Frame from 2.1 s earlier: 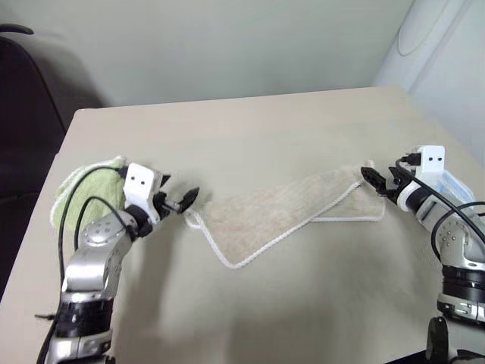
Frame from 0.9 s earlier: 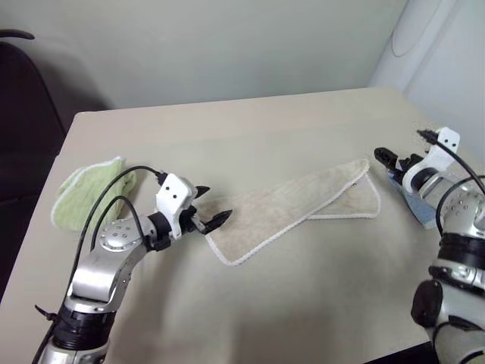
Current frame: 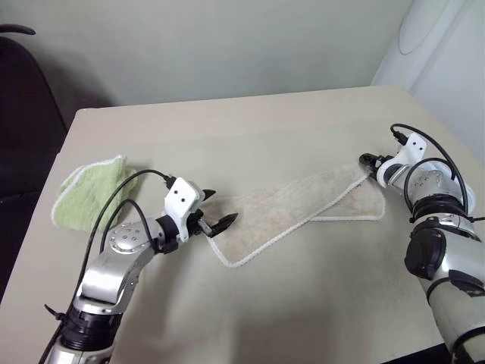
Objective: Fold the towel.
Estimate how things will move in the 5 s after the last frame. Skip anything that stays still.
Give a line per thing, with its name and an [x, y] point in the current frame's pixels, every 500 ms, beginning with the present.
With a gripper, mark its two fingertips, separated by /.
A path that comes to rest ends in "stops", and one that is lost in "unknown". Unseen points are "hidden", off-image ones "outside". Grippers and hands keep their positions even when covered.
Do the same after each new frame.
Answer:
beige towel with white trim: [286, 209] [286, 209] [286, 209] [286, 209] [288, 208] [296, 200] [289, 186] [283, 172] [269, 193] stops
left gripper: [216, 191]/[238, 214] [207, 185]/[229, 208] [228, 229]/[223, 269] [245, 245]/[236, 275] [242, 251]/[240, 261] [239, 205]/[239, 209] [208, 188]/[209, 191] [177, 171]/[180, 174] [173, 195]/[175, 197] [171, 191]/[186, 196] [162, 188]/[187, 195]
right gripper: [360, 158]/[376, 162] [366, 160]/[371, 162] [355, 164]/[358, 165] [354, 174]/[357, 175] [357, 174]/[360, 174] [363, 163]/[366, 165] [376, 162]/[379, 162] [389, 162]/[391, 159] [377, 162]/[380, 159] [356, 158]/[365, 158] [364, 135]/[391, 140]

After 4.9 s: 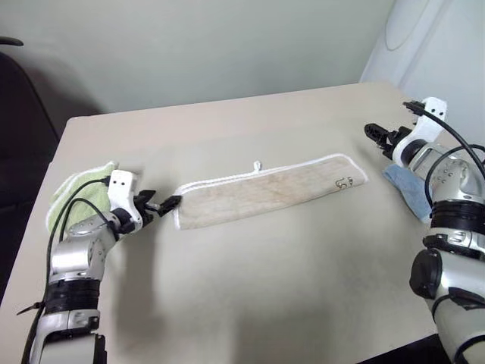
beige towel with white trim: [266, 193] [268, 193] [268, 193] [271, 192] [277, 190] [271, 190] [271, 190] [271, 190] [271, 190] [270, 190] [262, 189]
left gripper: [156, 191]/[182, 196] [185, 177]/[210, 189] [196, 180]/[220, 194] [201, 184]/[224, 199] [201, 188]/[224, 203] [202, 193]/[225, 208] [201, 196]/[224, 211] [208, 203]/[224, 213] [215, 210]/[224, 215] [220, 204]/[224, 206] [205, 196]/[208, 198]
right gripper: [365, 127]/[393, 131] [358, 169]/[383, 175] [352, 165]/[368, 170] [346, 167]/[351, 166] [333, 165]/[337, 162] [291, 184]/[299, 171] [275, 199]/[289, 171] [284, 191]/[294, 173] [293, 183]/[299, 174] [297, 174]/[301, 171] [301, 165]/[304, 163]

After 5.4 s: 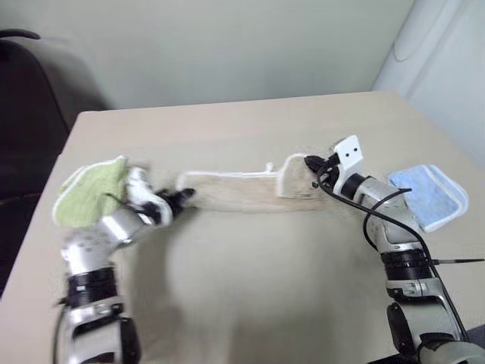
beige towel with white trim: [256, 189] [255, 179] [273, 184] [282, 190] [283, 191] [275, 185] [253, 176] [253, 179] stops
left gripper: [192, 190]/[196, 192] [238, 145]/[240, 149] [298, 178]/[299, 181] [296, 157]/[298, 161] [271, 180]/[274, 183] [253, 164]/[255, 167] [231, 153]/[235, 156] [232, 176]/[244, 180] [232, 179]/[247, 184] [220, 169]/[240, 172] [189, 155]/[212, 153]
right gripper: [304, 158]/[307, 156] [312, 156]/[315, 154] [333, 148]/[336, 146] [336, 146]/[339, 145] [298, 179]/[301, 177] [290, 181]/[293, 179] [296, 168]/[299, 166] [287, 173]/[290, 170] [287, 174]/[290, 172] [285, 174]/[288, 172] [266, 163]/[283, 160]

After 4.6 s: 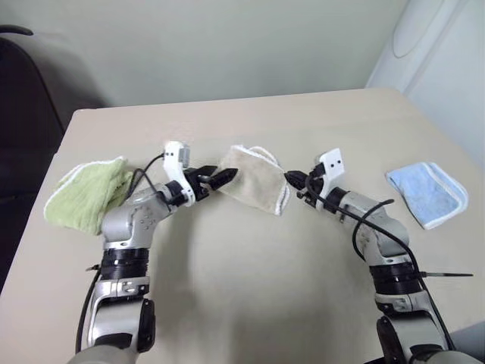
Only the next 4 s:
beige towel with white trim: [253, 180] [252, 180] [250, 180] [247, 179] [343, 175] [438, 171] [441, 185] stops
left gripper: [217, 167]/[238, 169] [188, 156]/[211, 154] [186, 161]/[208, 159] [187, 168]/[210, 165] [196, 167]/[218, 165] [204, 167]/[226, 165] [211, 173]/[233, 169] [199, 171]/[222, 167] [187, 177]/[212, 177]
right gripper: [284, 174]/[287, 172] [265, 164]/[280, 161] [259, 167]/[269, 166] [255, 173]/[257, 171] [354, 170]/[356, 168] [452, 168]/[455, 165] [458, 173]/[479, 176] [428, 163]/[454, 159] [340, 168]/[366, 160]

